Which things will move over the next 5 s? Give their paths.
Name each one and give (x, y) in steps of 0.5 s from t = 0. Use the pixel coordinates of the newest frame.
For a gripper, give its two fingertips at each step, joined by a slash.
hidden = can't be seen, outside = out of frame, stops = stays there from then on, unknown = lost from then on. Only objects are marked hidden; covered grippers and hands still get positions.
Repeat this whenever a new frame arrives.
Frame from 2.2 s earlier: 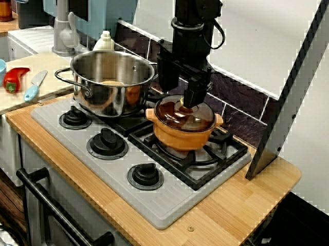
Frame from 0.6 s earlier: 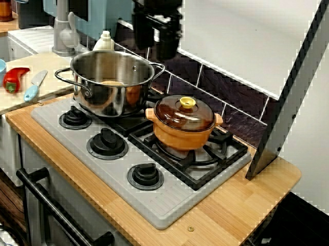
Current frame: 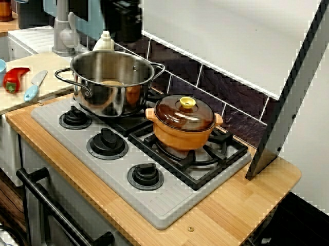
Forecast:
black robot gripper: (112, 34)/(129, 43) (101, 47)/(119, 58) (112, 63)/(127, 74) (122, 73)/(137, 85) (122, 74)/(137, 85) (115, 69)/(130, 80) (102, 61)/(118, 72) (97, 60)/(113, 70) (109, 74)/(119, 74) (115, 81)/(121, 76) (114, 81)/(120, 77)

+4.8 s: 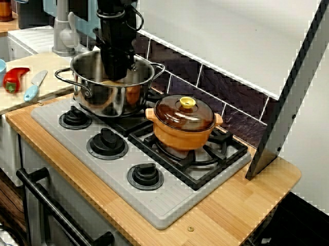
stainless steel pot: (112, 84) (112, 83) (109, 80) (103, 75) stops
toy chicken drumstick: (107, 90) (107, 90) (105, 86) (100, 81) stops
black robot gripper: (115, 80)/(121, 76) (111, 81)/(117, 76) (106, 71)/(112, 67) (91, 63)/(98, 60) (92, 64)/(98, 60) (101, 67)/(107, 63) (103, 69)/(108, 65) (98, 65)/(107, 66) (94, 60)/(104, 69) (106, 57)/(103, 66) (107, 56)/(98, 64)

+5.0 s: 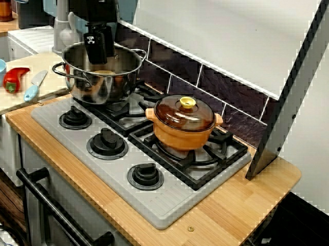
toy chicken drumstick: (99, 79) (99, 79) (100, 80) (104, 81) (108, 81) (110, 81) stops
black robot gripper: (107, 56)/(98, 64) (106, 64)/(95, 72) (104, 69)/(90, 77) (105, 72)/(93, 81) (105, 76)/(95, 85) (105, 73)/(98, 82) (106, 68)/(101, 76) (107, 63)/(103, 71) (109, 65)/(103, 74) (111, 68)/(103, 77) (115, 70)/(106, 79)

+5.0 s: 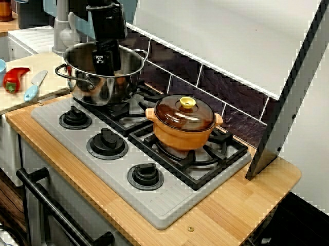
stainless steel pot: (104, 74) (104, 74) (104, 74) (105, 75) (112, 76) (117, 77) stops
toy chicken drumstick: (110, 83) (110, 83) (111, 83) (113, 83) (120, 84) (125, 85) stops
black robot gripper: (115, 70)/(106, 79) (116, 72)/(108, 81) (117, 76)/(110, 86) (118, 80)/(111, 90) (117, 80)/(110, 90) (115, 79)/(109, 89) (113, 76)/(108, 86) (113, 74)/(109, 83) (116, 74)/(112, 84) (118, 78)/(113, 88) (118, 85)/(114, 94)

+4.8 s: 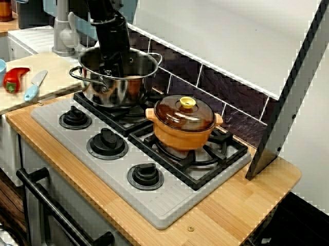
toy chicken drumstick: (126, 86) (126, 86) (129, 86) (131, 82) (134, 67) (139, 53) (142, 39) (146, 18) (155, 7) (163, 1) hidden
black robot gripper: (118, 84)/(114, 93) (118, 87)/(114, 96) (117, 88)/(114, 94) (116, 83)/(113, 89) (118, 68)/(115, 74) (122, 54)/(119, 60) (125, 40)/(122, 47) (129, 20)/(126, 26) (137, 9)/(135, 15) (146, 1)/(144, 5) outside

